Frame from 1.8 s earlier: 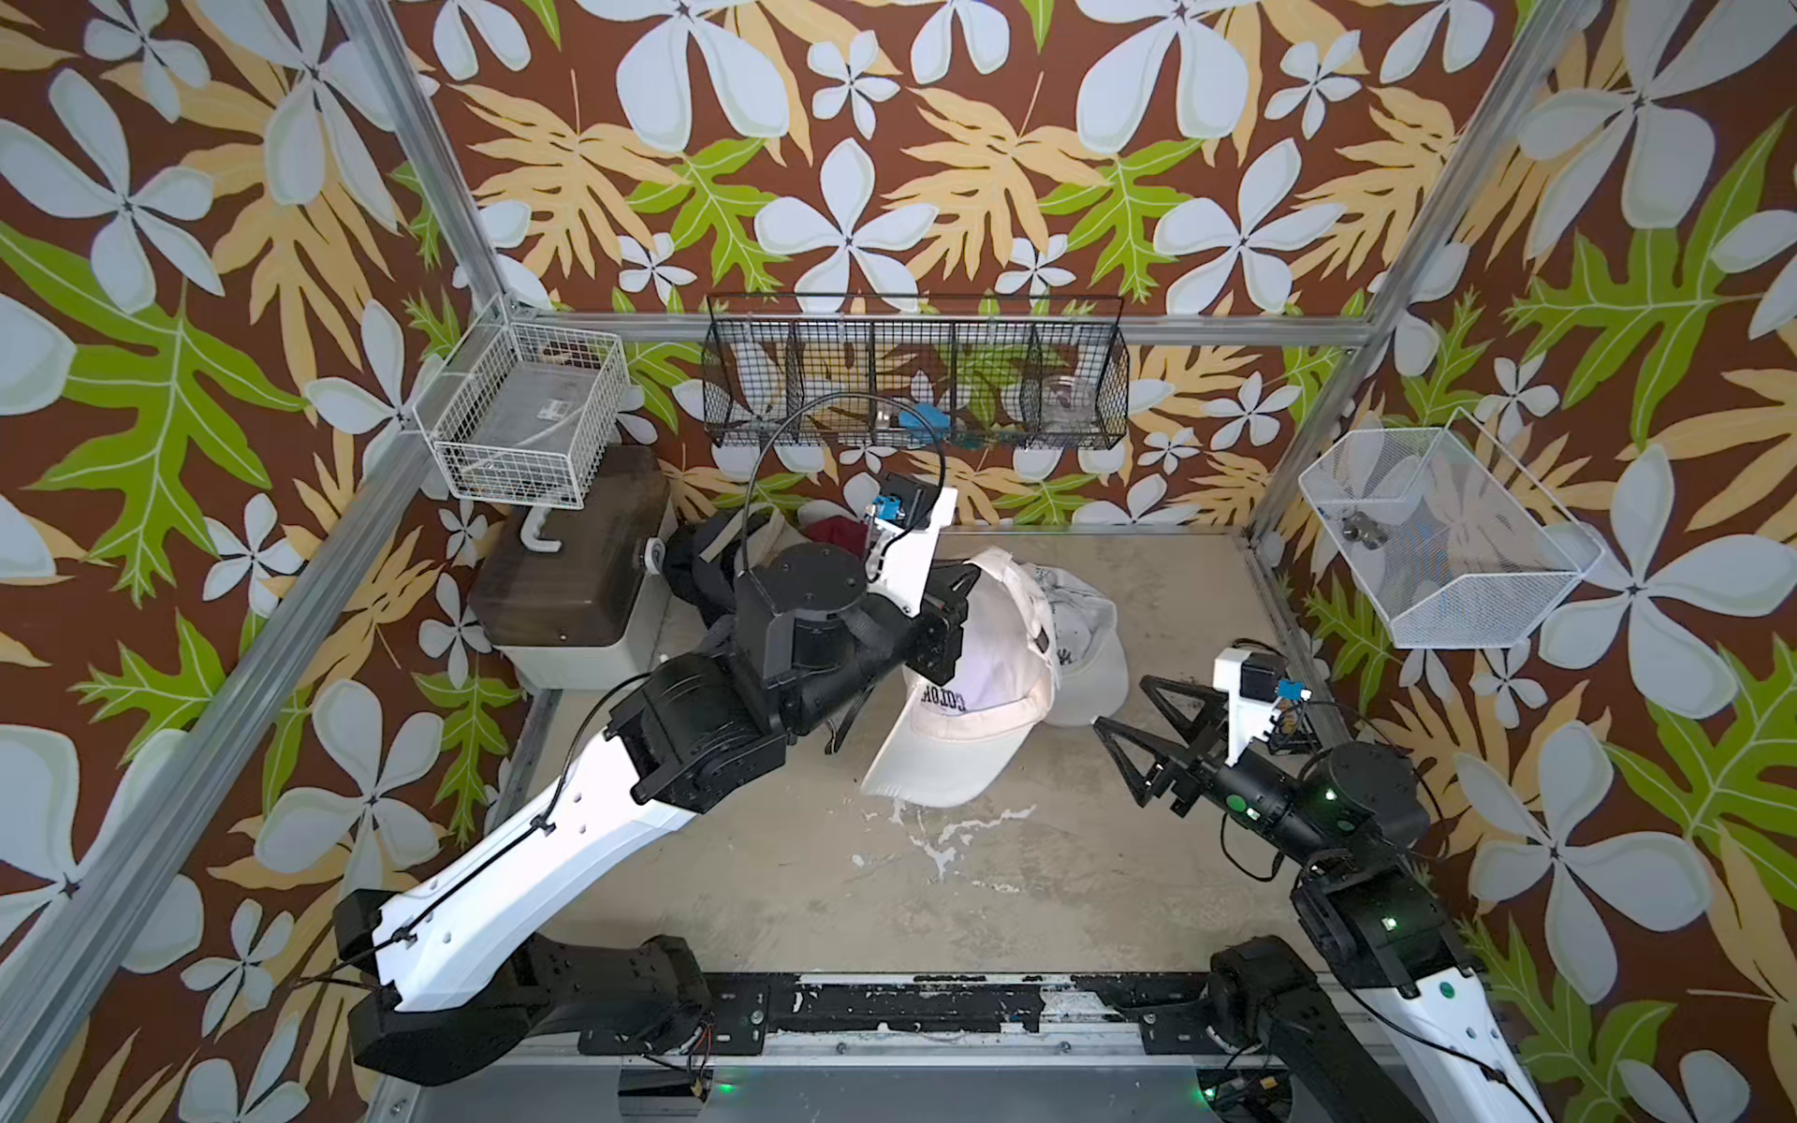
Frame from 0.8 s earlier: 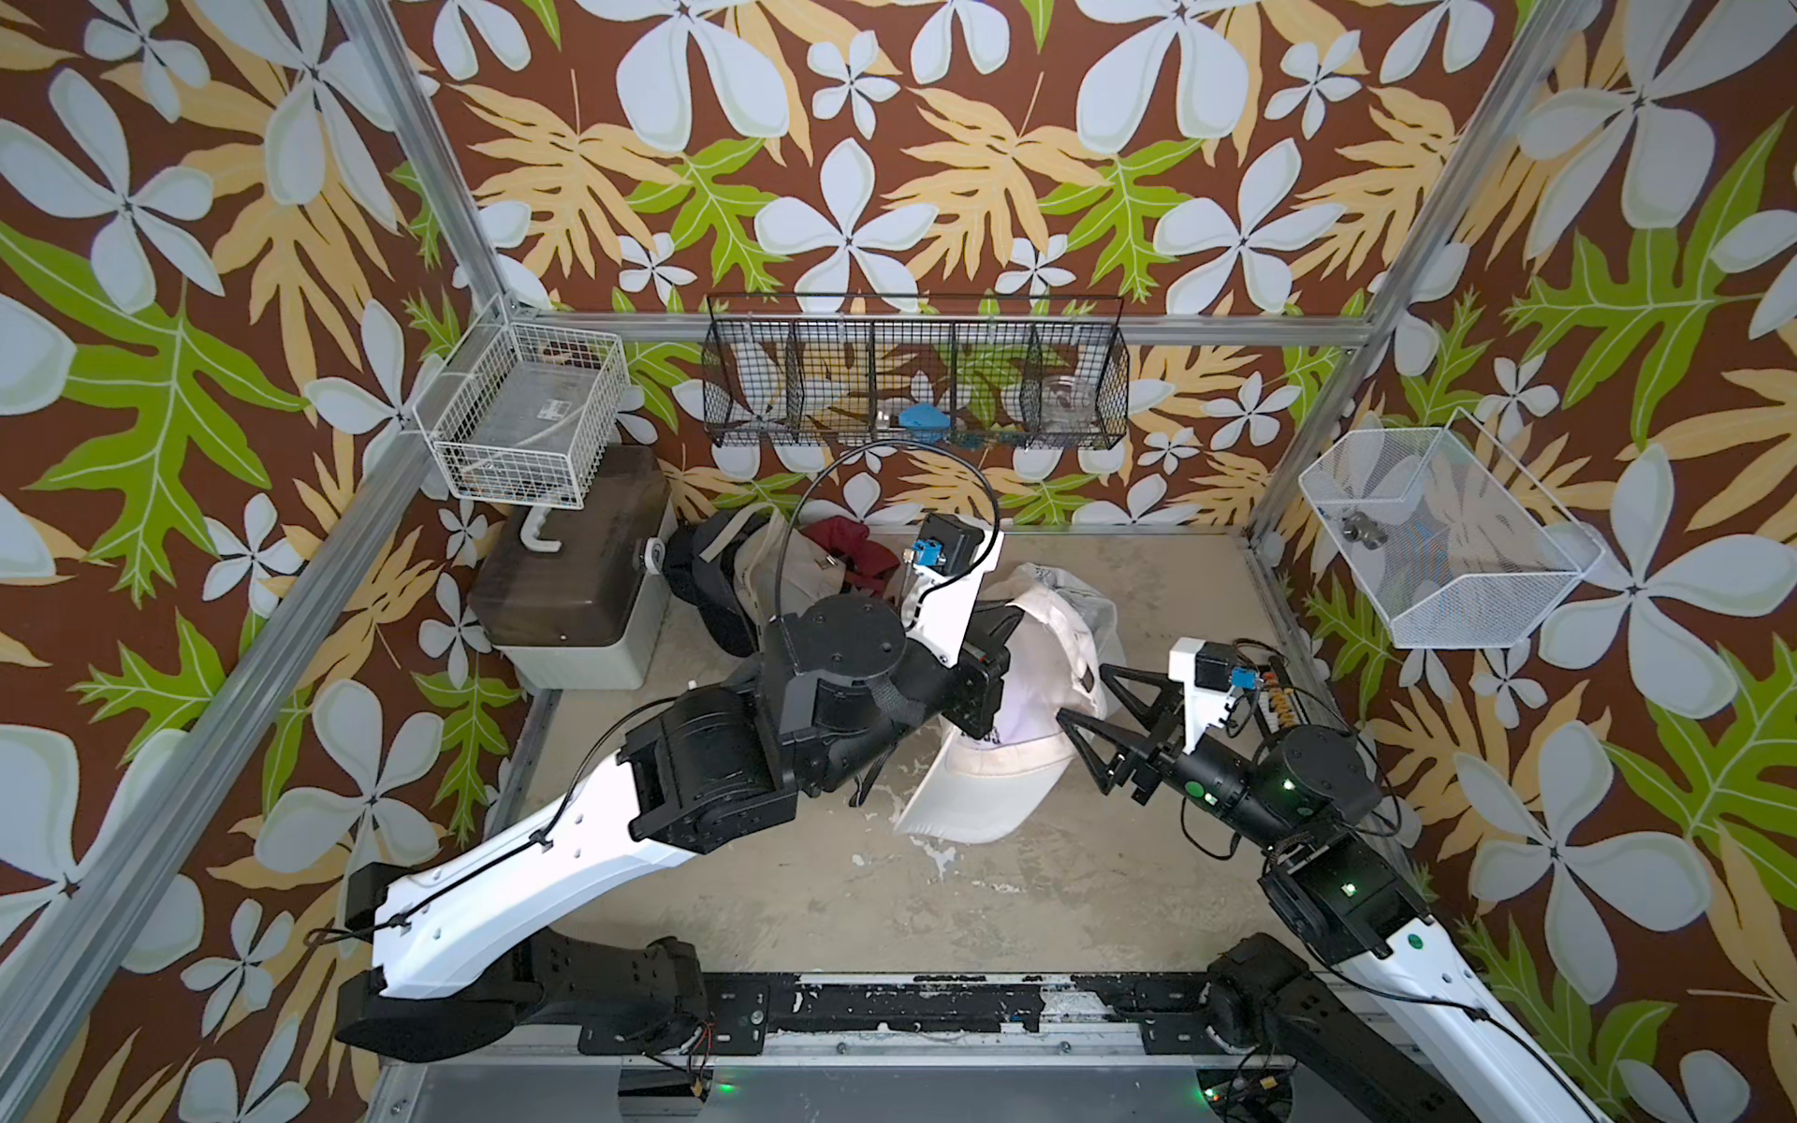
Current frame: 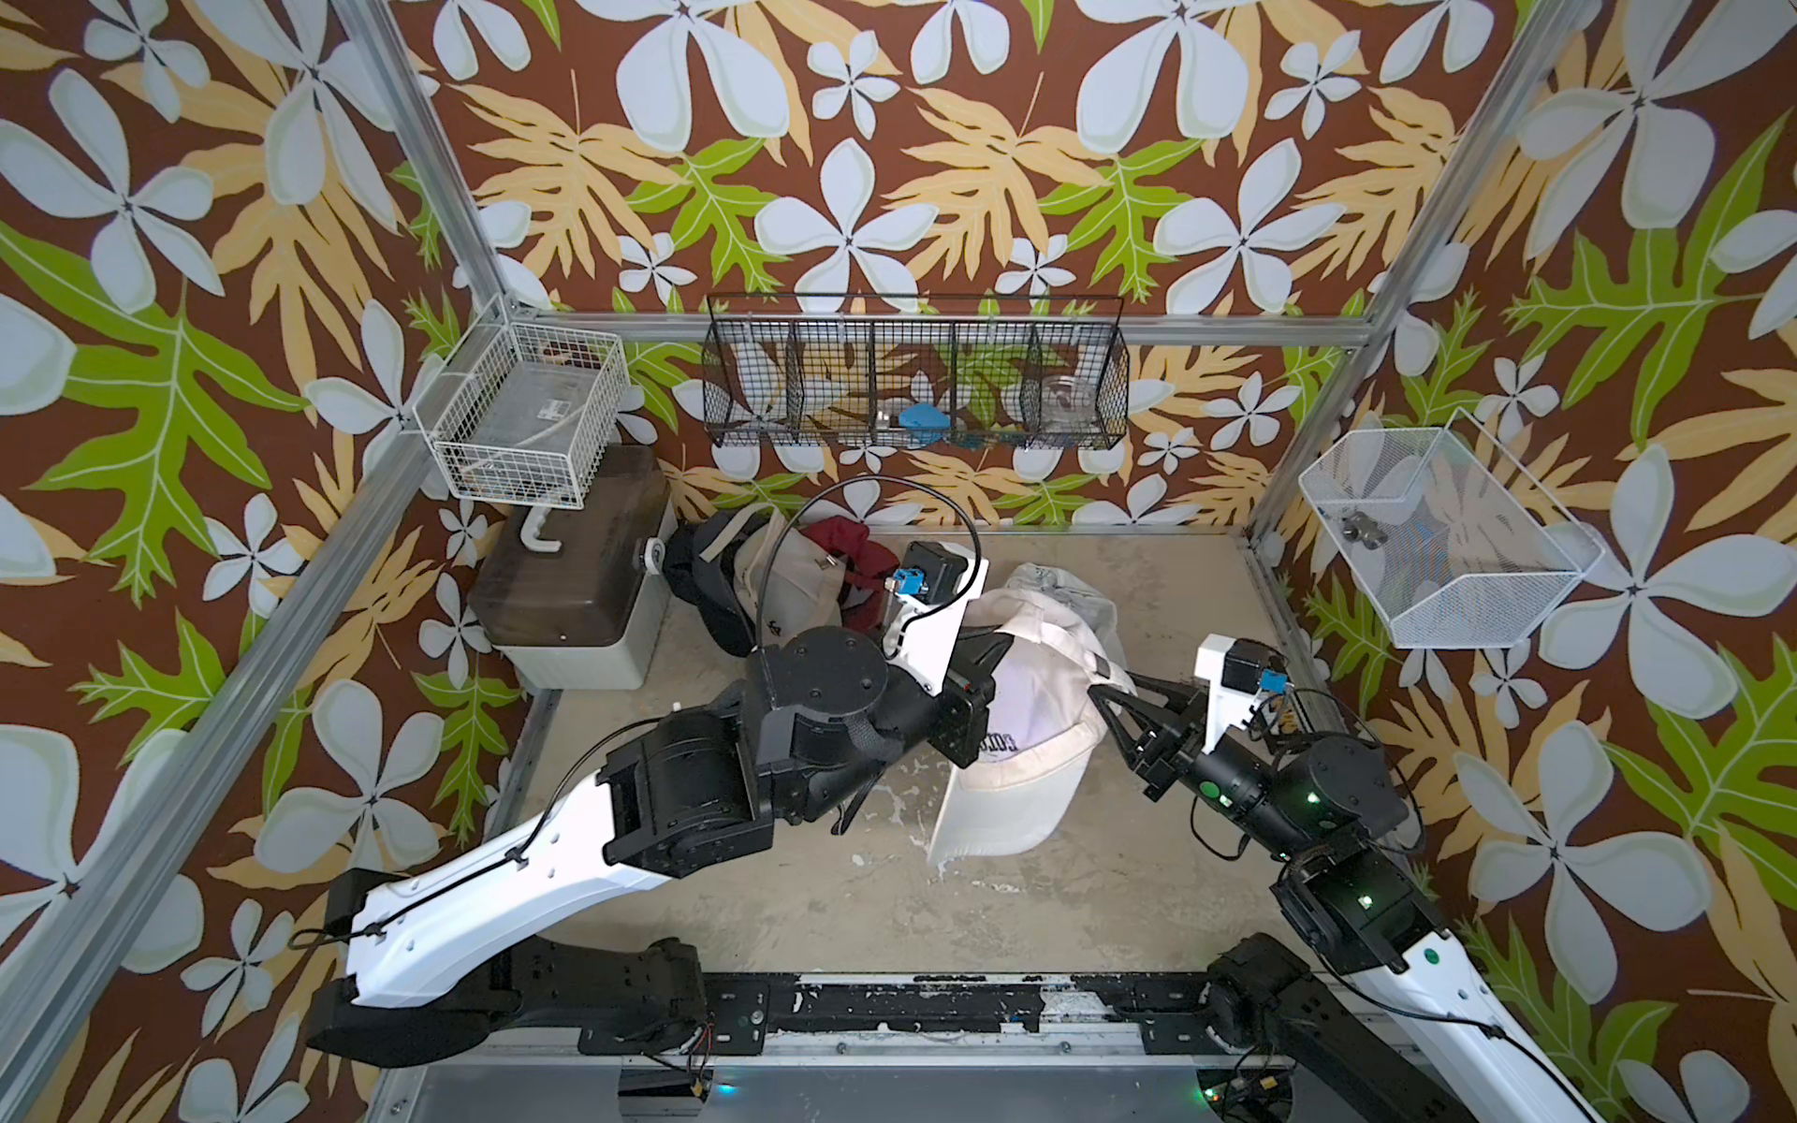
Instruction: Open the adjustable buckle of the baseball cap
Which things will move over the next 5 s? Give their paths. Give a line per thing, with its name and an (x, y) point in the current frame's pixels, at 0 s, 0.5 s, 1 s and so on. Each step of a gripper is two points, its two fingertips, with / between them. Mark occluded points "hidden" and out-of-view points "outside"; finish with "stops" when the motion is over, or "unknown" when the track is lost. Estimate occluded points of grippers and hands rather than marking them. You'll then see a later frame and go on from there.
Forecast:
cream cap with dark lettering: (1022, 722) (1036, 740) (1050, 741) (1056, 745) (1028, 808) (1033, 819) (1031, 818) (1032, 816) (1038, 808) (1044, 792) (1043, 766)
robot's left gripper: (1010, 637)/(1013, 639) (978, 672)/(981, 674) (973, 725)/(982, 732) (1001, 723)/(1037, 760) (1058, 728)/(1094, 764) (1073, 736)/(1100, 763) (1061, 715)/(1093, 743) (1080, 724)/(1097, 739) (1085, 728)/(1089, 731) (1039, 729)/(1042, 733) (980, 733)/(1018, 764)
robot's right gripper: (1091, 686)/(1103, 673) (1117, 662)/(1120, 660) (1125, 654)/(1126, 653) (1075, 694)/(1077, 693) (1043, 733)/(1044, 732) (1053, 734)/(1054, 732) (1052, 739)/(1053, 737) (1053, 743)/(1054, 741) (1057, 745)/(1058, 743) (1065, 729)/(1066, 727) (1065, 709)/(1066, 707)

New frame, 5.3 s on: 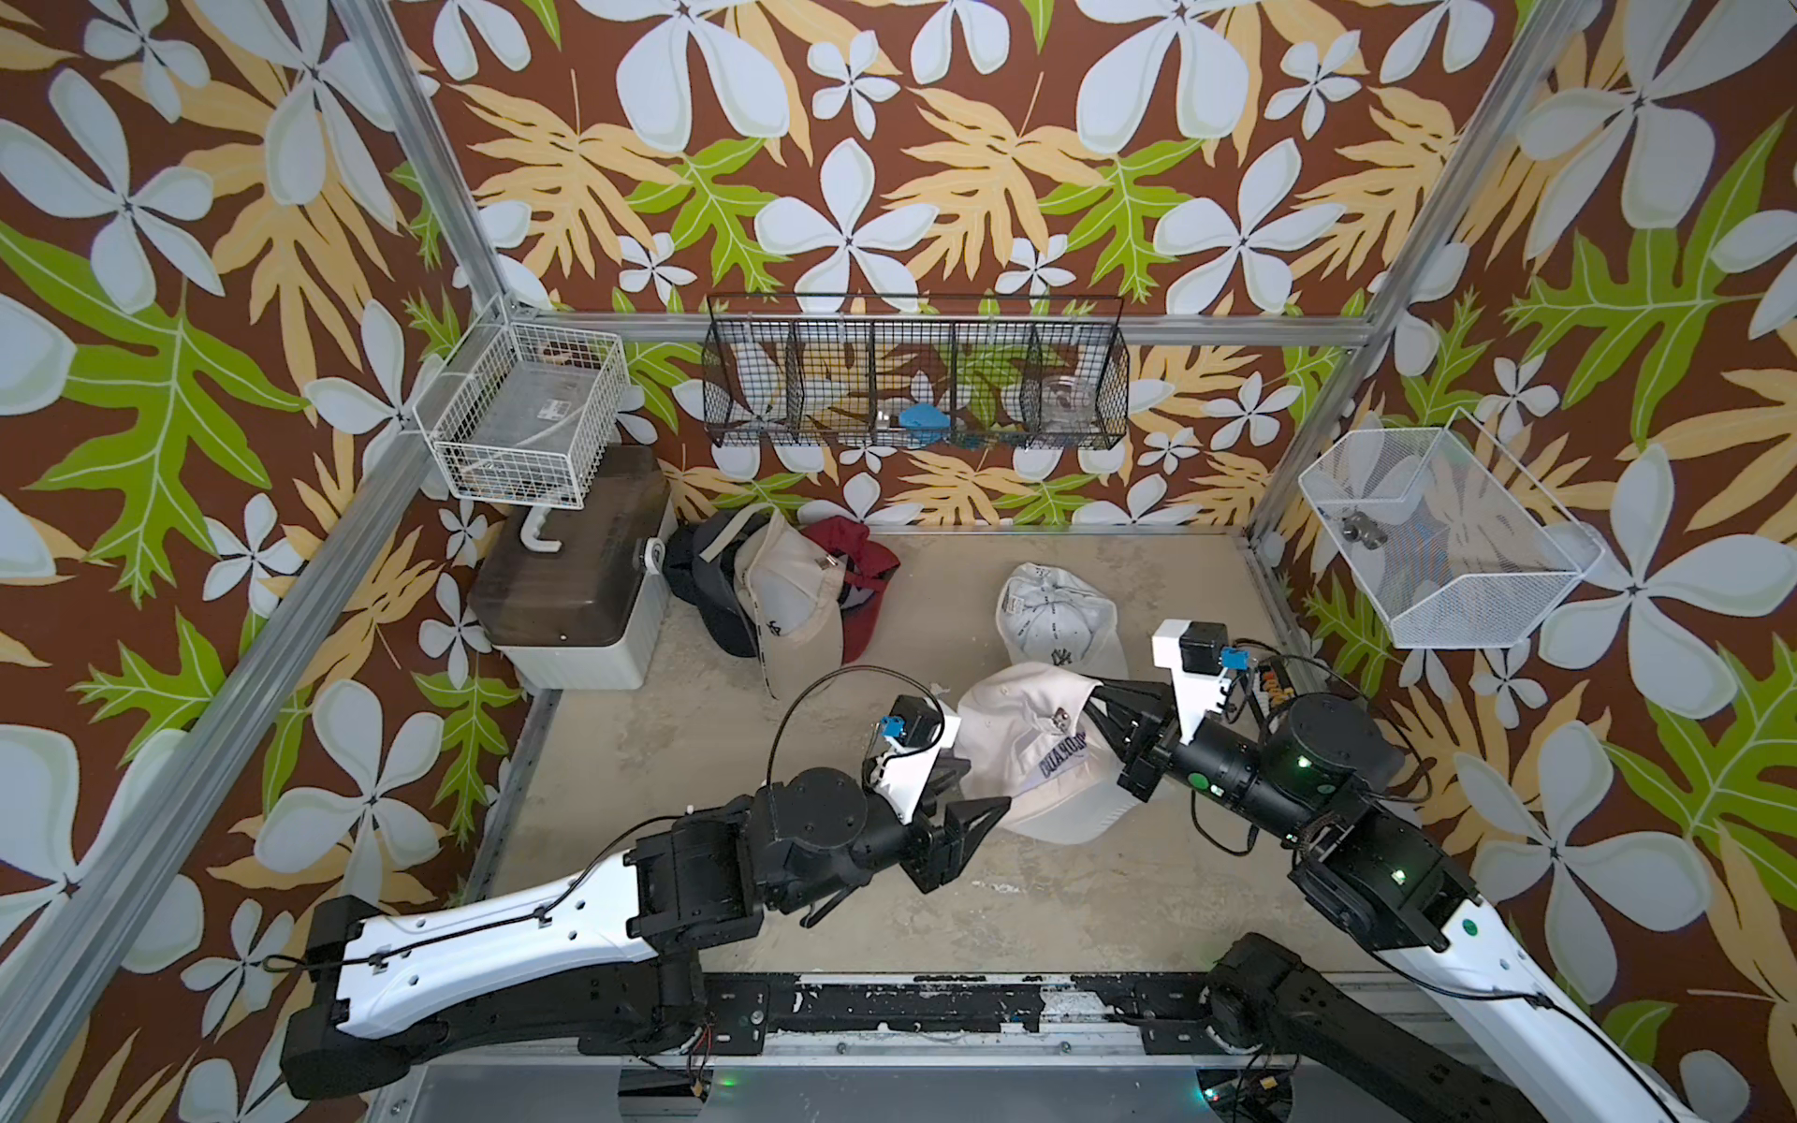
cream cap with dark lettering: (1045, 752) (1047, 761) (1051, 763) (1054, 769) (1058, 769) (1048, 789) (1036, 822) stops
robot's left gripper: (971, 768)/(1009, 803) (993, 755)/(1032, 791) (1013, 740)/(1051, 775) (1032, 737)/(1063, 765) (1047, 746)/(1059, 757) (1044, 749)/(1046, 750) (1036, 755)/(1037, 757) (1043, 756)/(1045, 758) (1051, 770)/(1053, 772) (1059, 775)/(1061, 777) (1062, 779)/(1064, 781)
robot's right gripper: (1069, 686)/(1070, 684) (1065, 685)/(1066, 684) (1063, 694)/(1064, 693) (1063, 700)/(1064, 698) (1066, 700)/(1067, 699) (1064, 703)/(1065, 701) (1062, 725)/(1063, 724) (1060, 760)/(1070, 739) (1063, 759)/(1074, 736) (1060, 769)/(1067, 745) (1063, 761)/(1066, 753)

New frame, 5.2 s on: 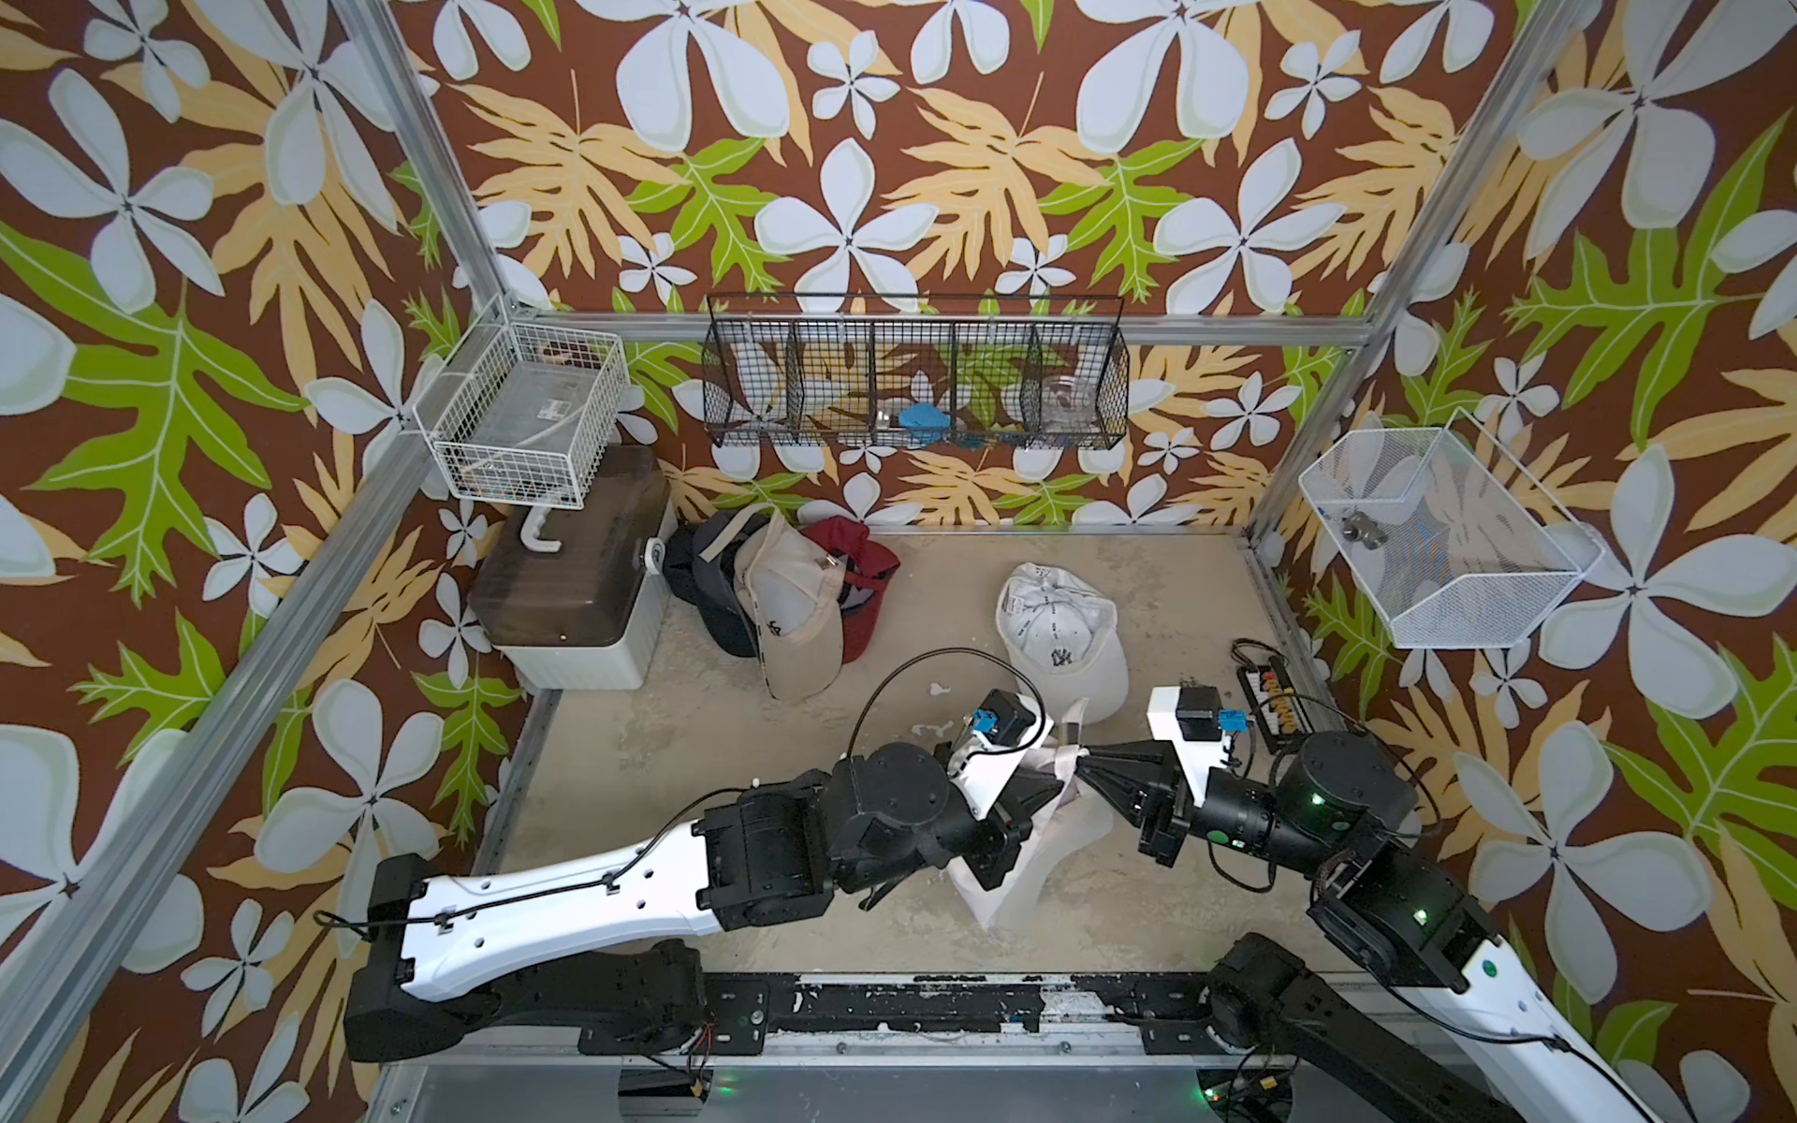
cream cap with dark lettering: (1030, 820) (1027, 815) (1023, 806) (1019, 797) (1027, 784) (1003, 802) (921, 817) (910, 688) (865, 646) (820, 604) (816, 606)
robot's left gripper: (1059, 785)/(1060, 787) (1046, 792)/(1048, 794) (1039, 798)/(1040, 800) (1021, 801)/(1023, 802) (989, 798)/(991, 800) (946, 772)/(948, 774) (916, 698)/(918, 699) (850, 560)/(852, 560) (768, 550)/(826, 550) (808, 637)/(863, 646) (847, 705)/(898, 719)
robot's right gripper: (1064, 760)/(1066, 755) (1064, 752)/(1065, 750) (1064, 746)/(1065, 744) (1066, 738)/(1067, 736) (1069, 721)/(1070, 720) (1058, 725)/(1059, 723) (1046, 761)/(1066, 733) (1058, 775)/(1080, 748) (1063, 767)/(1098, 738) (1094, 676)/(1150, 679) (1097, 628)/(1150, 635)

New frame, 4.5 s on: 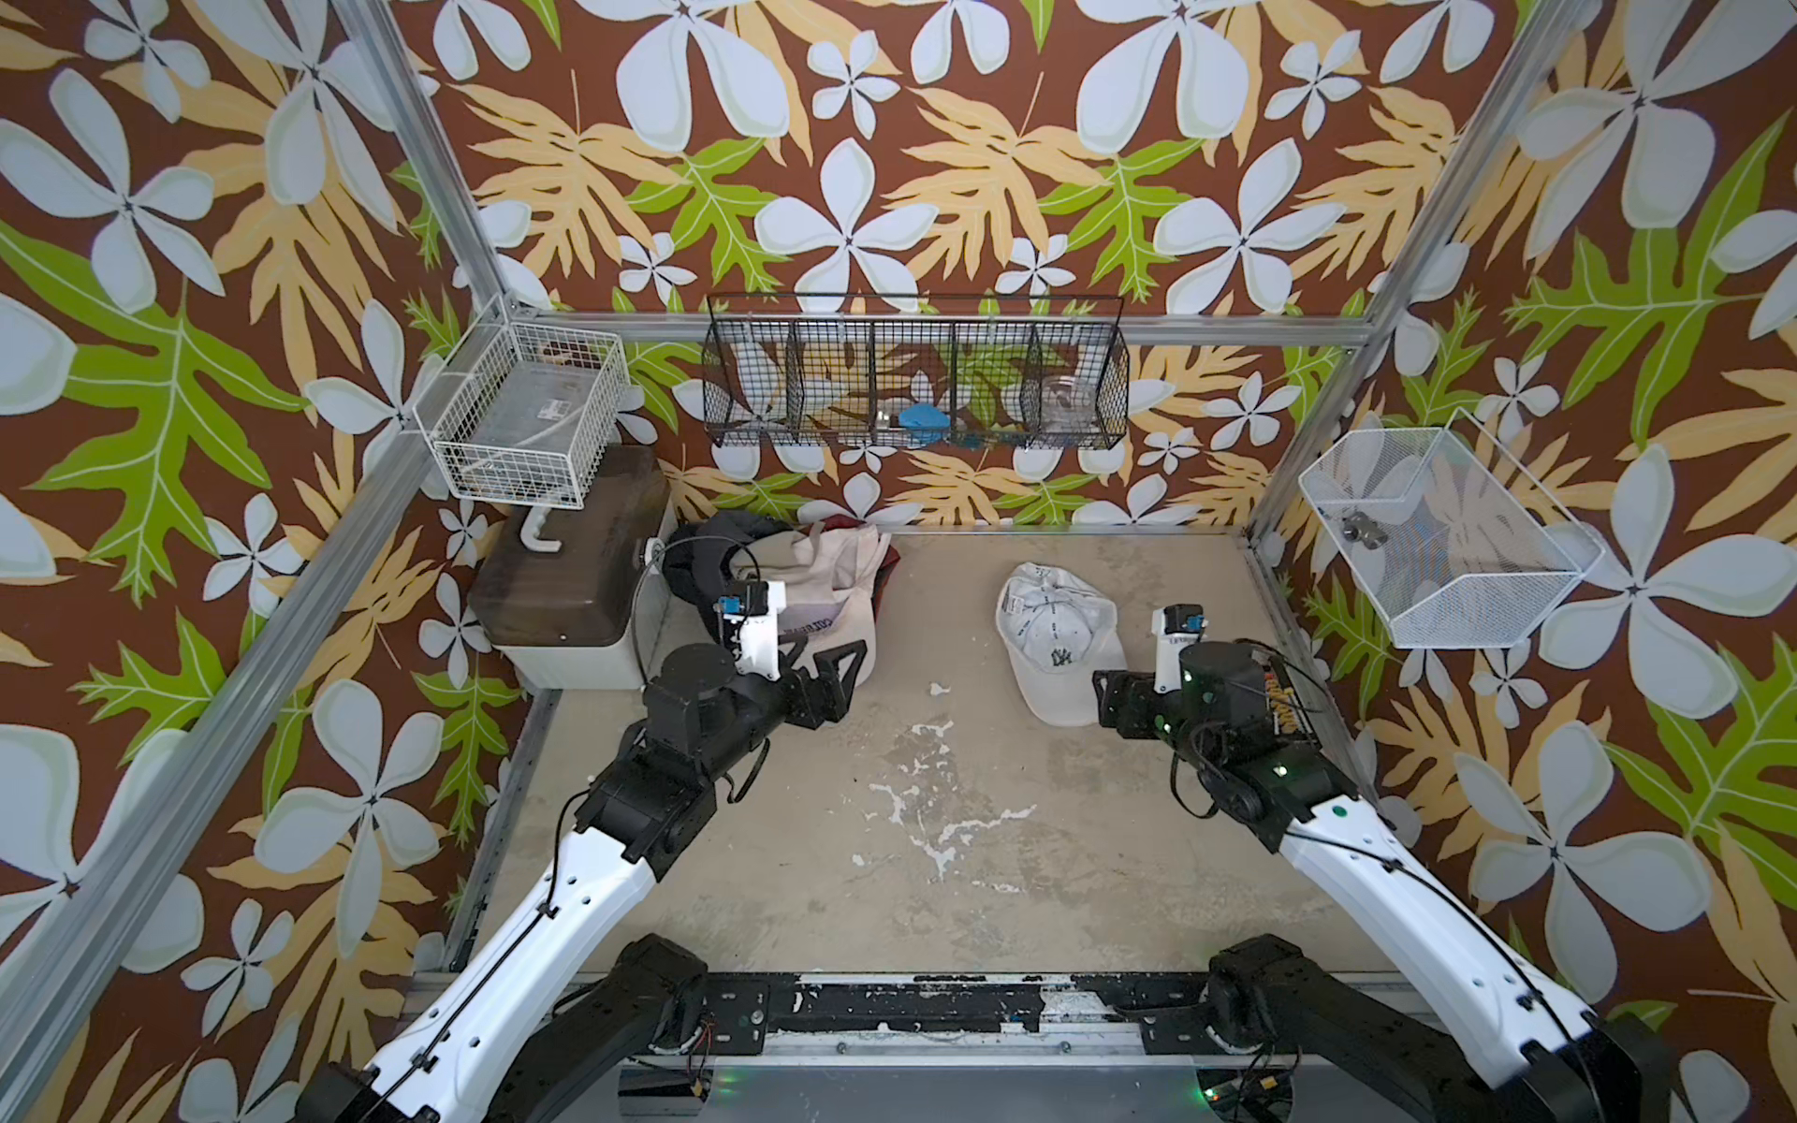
white cap with small logo: (1061, 643) (1061, 643) (1061, 643) (1053, 641) (1025, 664) (1006, 711) (997, 764) stops
robot's left gripper: (808, 637)/(863, 646) (847, 705)/(898, 719) (877, 745)/(928, 764) (876, 747)/(925, 766) (882, 755)/(929, 775) (895, 755)/(944, 776) stops
robot's right gripper: (1094, 676)/(1151, 679) (1097, 628)/(1150, 635) (1084, 619)/(1130, 622) (1083, 655)/(1108, 657) (1056, 664)/(1059, 664) (1030, 714)/(1033, 714) (1035, 752)/(1048, 749) (1047, 732)/(1079, 724) (1037, 715)/(1068, 701) (1028, 719)/(1057, 703) (1025, 716)/(1047, 702)

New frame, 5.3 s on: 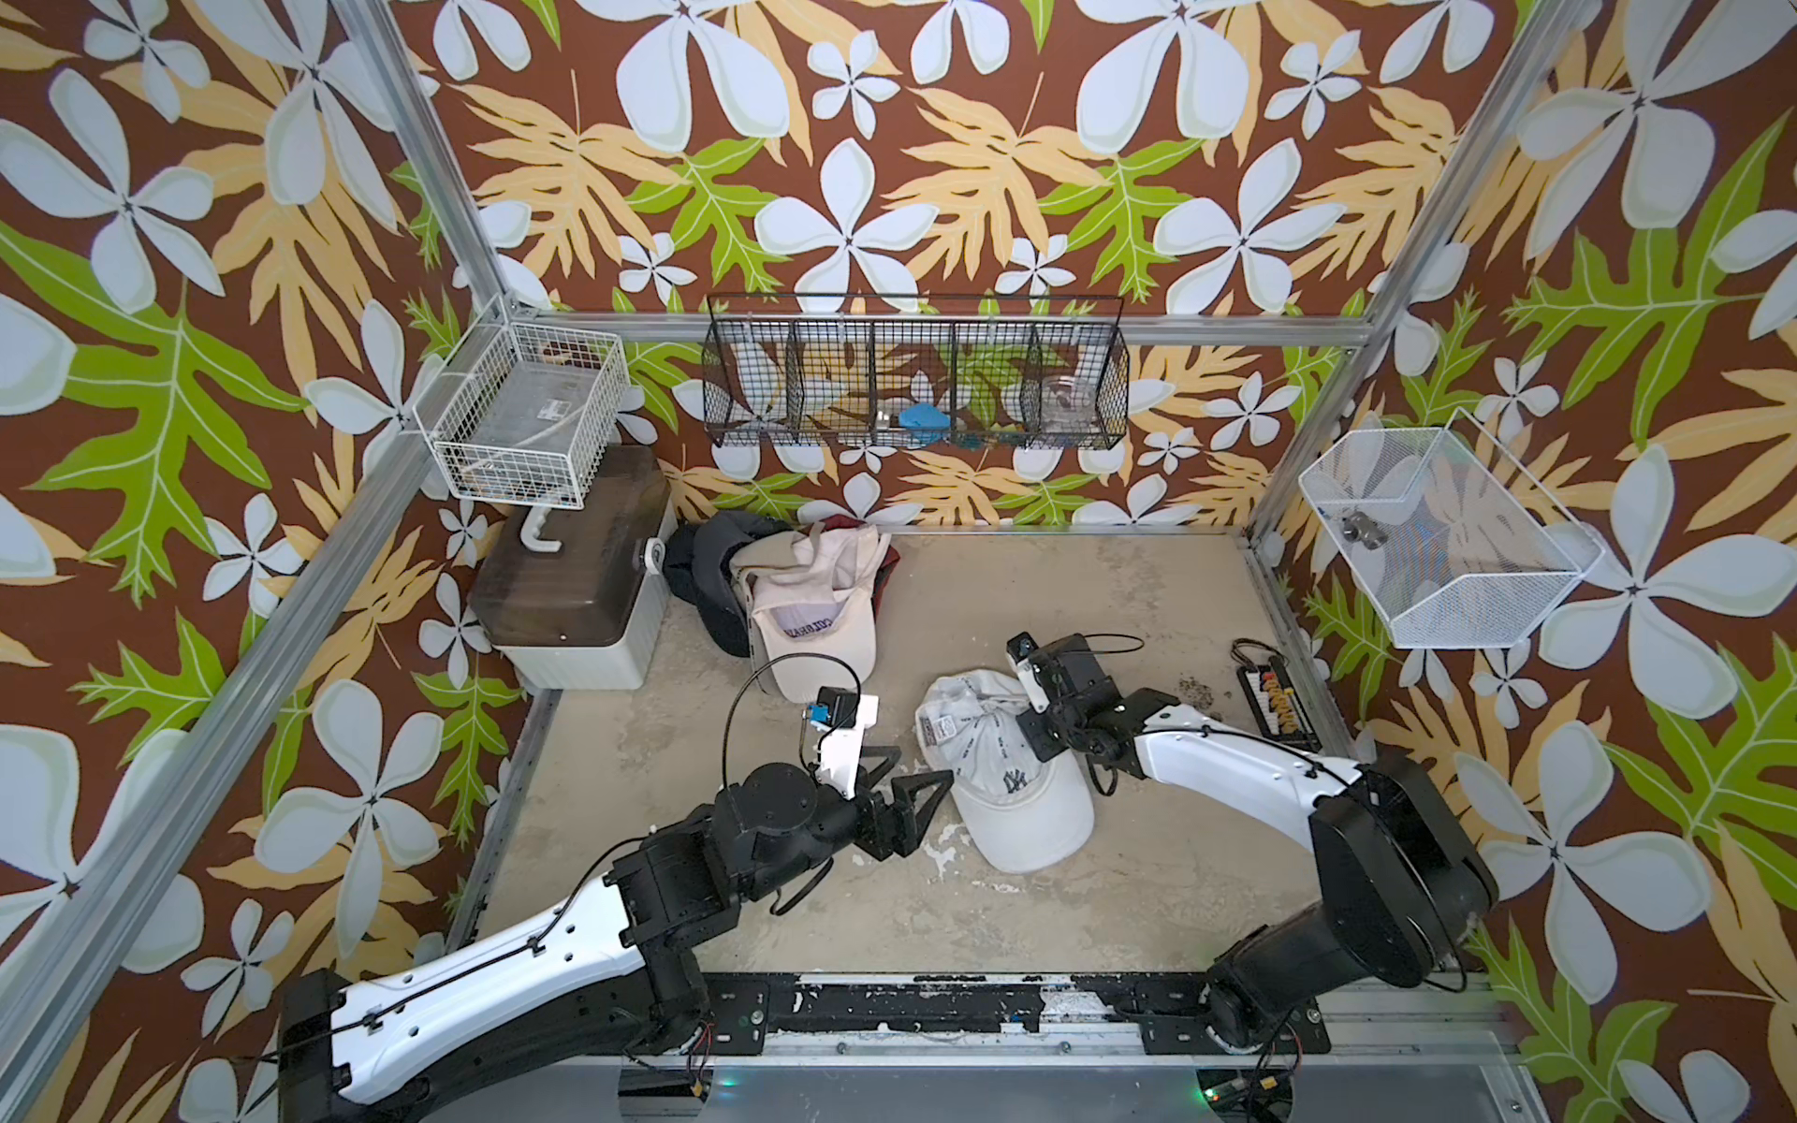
robot's left gripper: (901, 753)/(951, 777) (925, 741)/(974, 768) (965, 750)/(1016, 783) (989, 755)/(1042, 791) (1000, 751)/(1042, 779) (1014, 759)/(1031, 770) (1015, 766)/(1017, 767) (1006, 775)/(1007, 776) (979, 790)/(980, 791) (943, 778)/(976, 797) (938, 755)/(971, 775)
robot's right gripper: (1039, 713)/(1041, 712) (1033, 700)/(1034, 699) (1032, 713)/(1033, 712) (1031, 728)/(1032, 726) (1023, 741)/(1024, 740) (1019, 746)/(1020, 744) (1020, 742)/(1021, 741) (1025, 724)/(1027, 723) (1032, 700)/(1034, 699) (1030, 683)/(1031, 682) (1013, 705)/(1014, 704)

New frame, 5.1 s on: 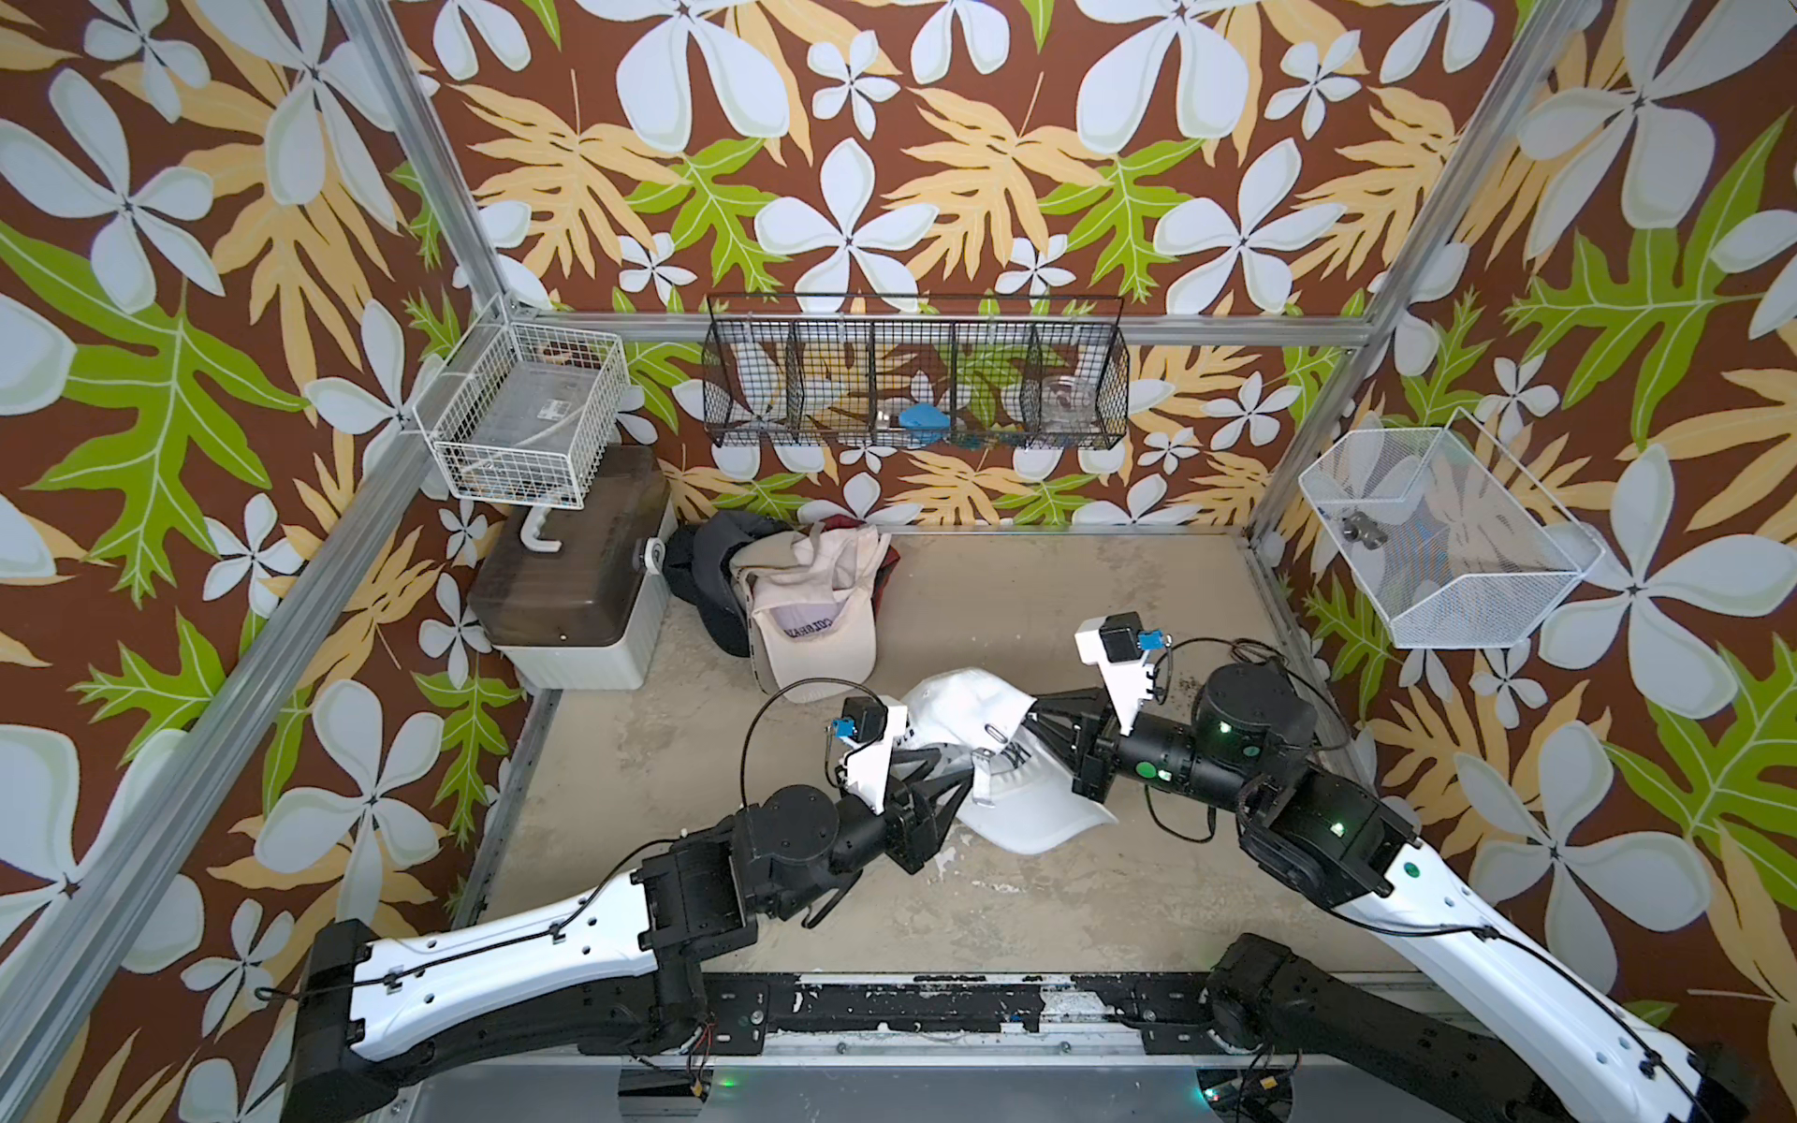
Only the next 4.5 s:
white cap with small logo: (1002, 758) (1001, 769) (1002, 780) (1002, 780) (1005, 787) (1005, 785) (1004, 782) (997, 807) (991, 841) (992, 856)
robot's left gripper: (941, 755)/(973, 775) (952, 758)/(979, 775) (963, 759)/(976, 769) (981, 779)/(996, 793) (988, 789)/(992, 793) (991, 797)/(992, 798) (988, 806)/(989, 807) (977, 813)/(978, 815) (992, 812)/(993, 813) (1008, 810)/(1009, 812)
robot's right gripper: (1011, 709)/(1012, 708) (1008, 723)/(1008, 721) (1005, 740)/(1006, 739) (1005, 741)/(1005, 740) (1001, 752)/(1001, 751) (1005, 746)/(1005, 744) (1005, 735)/(1005, 733) (1006, 732)/(1007, 730) (1023, 783)/(1025, 775) (1035, 800)/(1041, 776)

